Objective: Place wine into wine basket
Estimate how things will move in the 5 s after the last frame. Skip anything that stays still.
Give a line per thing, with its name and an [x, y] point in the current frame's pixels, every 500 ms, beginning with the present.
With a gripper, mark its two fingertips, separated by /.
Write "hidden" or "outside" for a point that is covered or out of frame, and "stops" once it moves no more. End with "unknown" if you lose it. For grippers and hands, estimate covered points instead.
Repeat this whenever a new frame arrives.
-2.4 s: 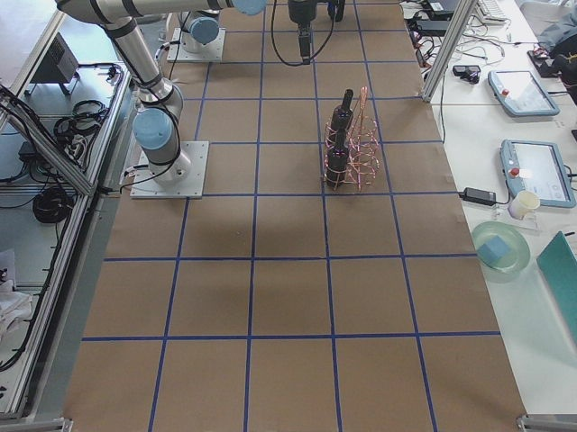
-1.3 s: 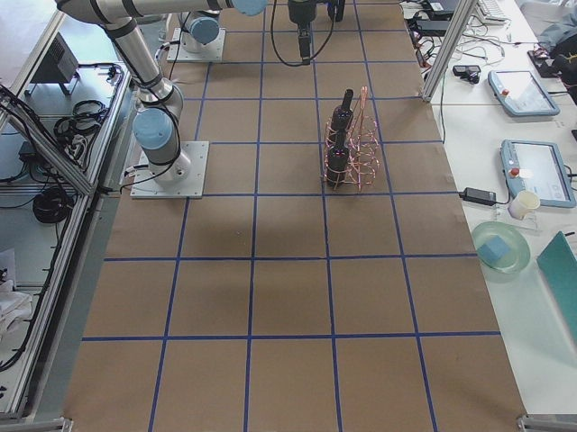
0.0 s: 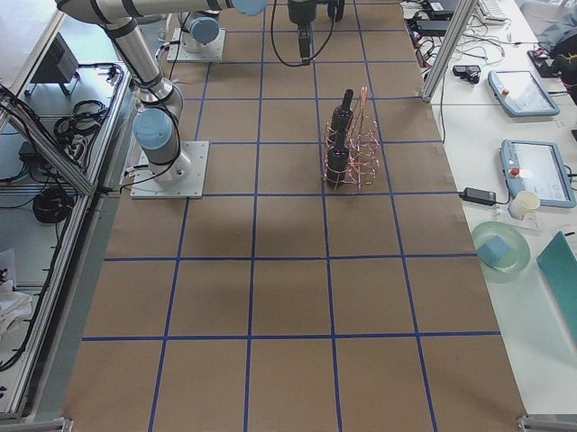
dark wine bottle: [340, 3] [340, 3] [335, 8] [320, 25] [305, 42] [294, 55] stops
robot's left gripper: outside outside outside [320, 0]/[320, 4] [305, 26]/[305, 30] [298, 33]/[297, 37] [299, 33]/[298, 38] [299, 32]/[298, 39] [300, 19]/[298, 30] outside/[314, 4] outside

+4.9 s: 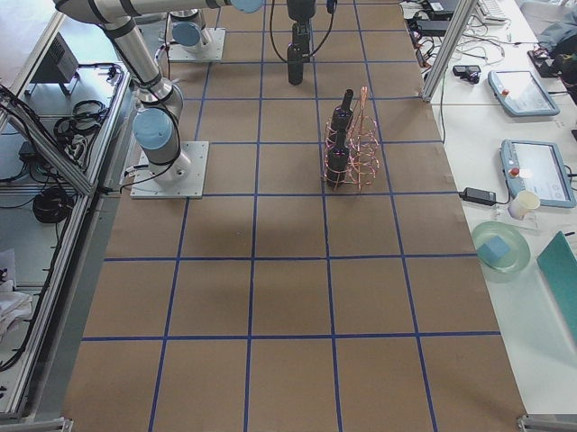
robot's right gripper: [306, 46]/[306, 65] [309, 38]/[309, 57] [309, 25]/[308, 43] [302, 3]/[298, 19] [301, 6]/[298, 21] [306, 16]/[304, 30] [305, 29]/[305, 42] [300, 31]/[300, 44] [296, 34]/[295, 43] [295, 36]/[295, 41] [298, 34]/[298, 39]

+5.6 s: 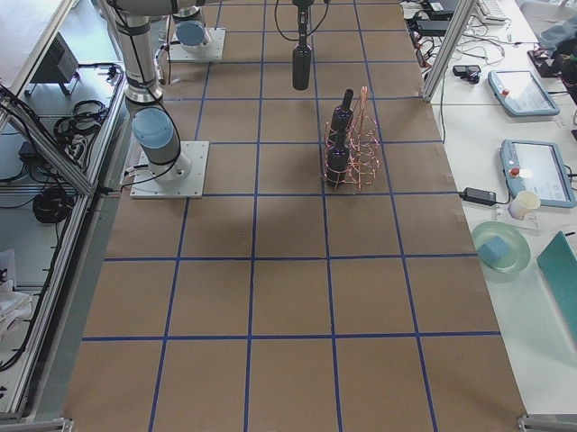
dark wine bottle: [302, 62] [306, 78] [320, 95] [333, 110] [337, 117] [340, 124] [342, 130] [341, 135] [339, 140] stops
robot's right gripper: [304, 42]/[304, 47] [309, 62]/[310, 68] [318, 79]/[319, 85] [339, 82]/[340, 89] [349, 89]/[350, 96] [348, 95]/[349, 102] [347, 101]/[348, 109] [347, 114]/[349, 121] [345, 123]/[346, 130] [342, 104]/[344, 119] [326, 68]/[329, 88]

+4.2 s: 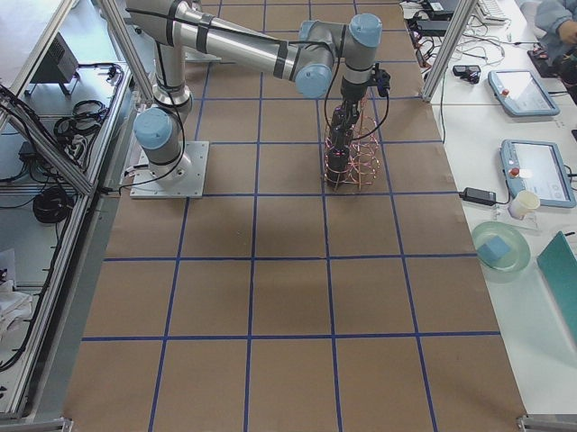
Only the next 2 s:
robot's right gripper: [345, 121]/[346, 129] [337, 88]/[340, 108] [319, 55]/[322, 75] [307, 37]/[310, 55] [317, 38]/[319, 56]

